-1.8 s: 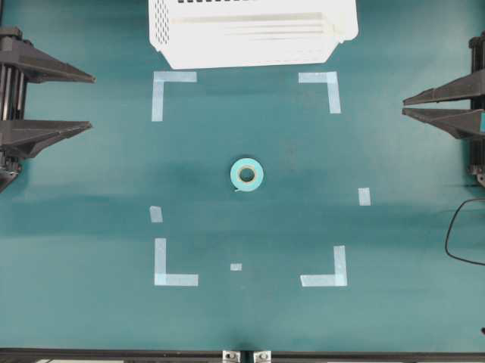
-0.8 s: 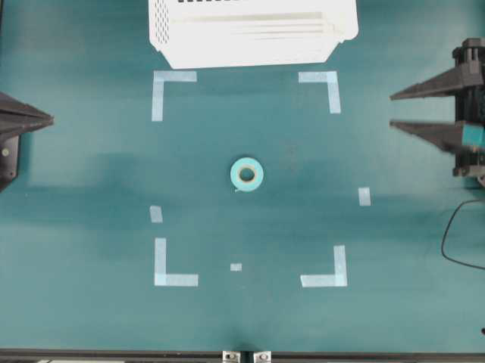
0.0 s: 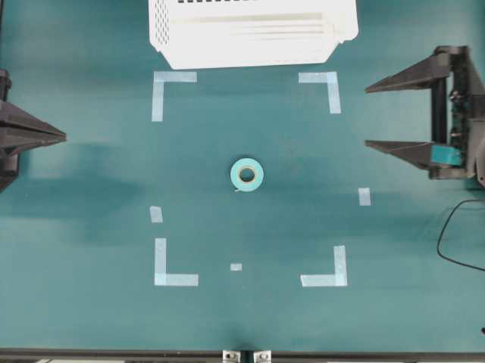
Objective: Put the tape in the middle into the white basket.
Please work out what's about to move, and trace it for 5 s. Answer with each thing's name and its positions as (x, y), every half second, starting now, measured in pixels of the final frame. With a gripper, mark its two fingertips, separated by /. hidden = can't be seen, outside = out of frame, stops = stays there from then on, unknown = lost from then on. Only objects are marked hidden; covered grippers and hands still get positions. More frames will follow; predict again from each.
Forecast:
robot's right gripper: (374, 149)/(371, 86) (327, 156)/(326, 97) (292, 161)/(293, 106) (279, 175)/(280, 123) (268, 184)/(269, 133) (259, 188)/(262, 140) (251, 193)/(255, 146) (247, 194)/(252, 149) (244, 195)/(250, 150) (243, 195)/(249, 150) (240, 196)/(246, 151)

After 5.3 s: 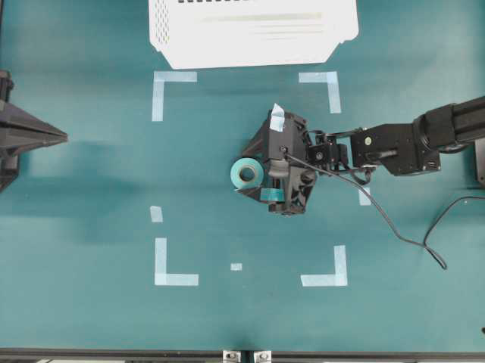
teal tape roll: (247, 175) (247, 172) (246, 172) (248, 164) (251, 151) (254, 139) (261, 74) (263, 42) (264, 23) (264, 4) (260, 10)
robot's right gripper: (241, 196)/(248, 152) (242, 188)/(247, 159) (240, 187)/(244, 157) (241, 181)/(245, 148) (245, 168)/(249, 133) (248, 161)/(252, 125) (250, 89)/(261, 56) (265, 28)/outside (263, 4)/outside (259, 3)/outside (254, 12)/outside

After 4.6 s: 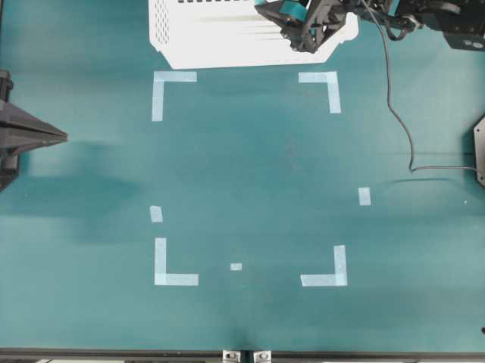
teal tape roll: (264, 0) (259, 12) (254, 24) stops
robot's right gripper: (259, 4)/outside (254, 13)/outside (240, 53)/(261, 7) (238, 132)/(246, 79) (254, 169)/(255, 115) (272, 171)/(270, 114) (306, 170)/(303, 113) (343, 169)/(339, 111) (393, 167)/(387, 108) (422, 164)/(418, 107) (421, 165)/(419, 112)

